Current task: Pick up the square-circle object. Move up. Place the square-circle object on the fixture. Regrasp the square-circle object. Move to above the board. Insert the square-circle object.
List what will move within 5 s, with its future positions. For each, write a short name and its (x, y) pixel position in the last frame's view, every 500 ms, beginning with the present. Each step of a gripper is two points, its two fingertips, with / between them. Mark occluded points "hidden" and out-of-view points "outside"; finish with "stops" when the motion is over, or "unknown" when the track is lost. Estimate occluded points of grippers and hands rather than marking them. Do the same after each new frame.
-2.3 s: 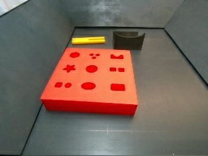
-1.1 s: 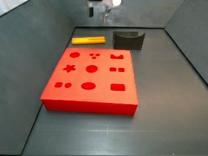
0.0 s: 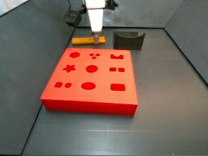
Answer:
yellow two-pronged square-circle peg: (88, 40) (88, 40) (88, 41) (88, 41) (87, 39) (86, 32) (86, 20) (85, 7) (89, 2) (99, 5) (109, 7)
gripper: (97, 43)/(95, 35) (95, 47)/(93, 39) (94, 44)/(94, 41) (94, 44)/(93, 40) (93, 44)/(92, 40) (93, 34)/(92, 31) (93, 25)/(92, 22) (92, 10)/(91, 7) (97, 5)/(94, 3) (108, 7)/(103, 5) (118, 7)/(111, 6)

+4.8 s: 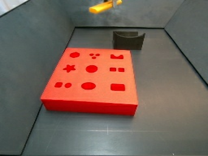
yellow two-pronged square-circle peg: (105, 6) (116, 6) (129, 1) (132, 2) (132, 14) (131, 25) (130, 33) (129, 36) stops
gripper: (115, 7)/(108, 6) (125, 6)/(116, 6) (137, 4)/(127, 5) (138, 4)/(128, 5) (137, 11)/(127, 11) (135, 29)/(126, 28) (139, 39)/(120, 38) (142, 26)/(122, 25) (142, 14)/(121, 14) (129, 14)/(108, 13) (115, 18)/(94, 17)

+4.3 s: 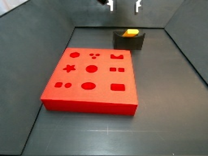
gripper: (135, 14)/(113, 13) (122, 14)/(100, 13) (113, 29)/(92, 27) (110, 36)/(92, 30) (108, 38)/(95, 27) (106, 38)/(99, 25) (104, 39)/(103, 22) (108, 39)/(108, 22) (116, 39)/(116, 22) (124, 39)/(123, 22) (129, 39)/(128, 22)

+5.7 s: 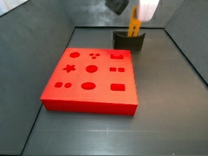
yellow two-pronged square-circle peg: (136, 22) (147, 4) (144, 0) (127, 0) (103, 0) (94, 1) (95, 1) (95, 2) (94, 7) (95, 16) (91, 22)
gripper: (138, 21)/(137, 14) outside outside outside outside outside outside outside outside outside (95, 1)/outside

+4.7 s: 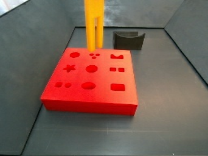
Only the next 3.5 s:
yellow two-pronged square-circle peg: (95, 19) (89, 24) (80, 32) (67, 43) (58, 55) (53, 61) (49, 65) (51, 73)
red board with shaped holes: (92, 78) (92, 78) (92, 78) (92, 78) (92, 78) (92, 78) (87, 80) (87, 80)
gripper: outside (92, 5)/outside (83, 16)/(84, 10) (60, 32)/(65, 24) (53, 46)/(59, 37) (45, 54)/(52, 44) (39, 59)/(47, 49) (44, 67)/(51, 57)

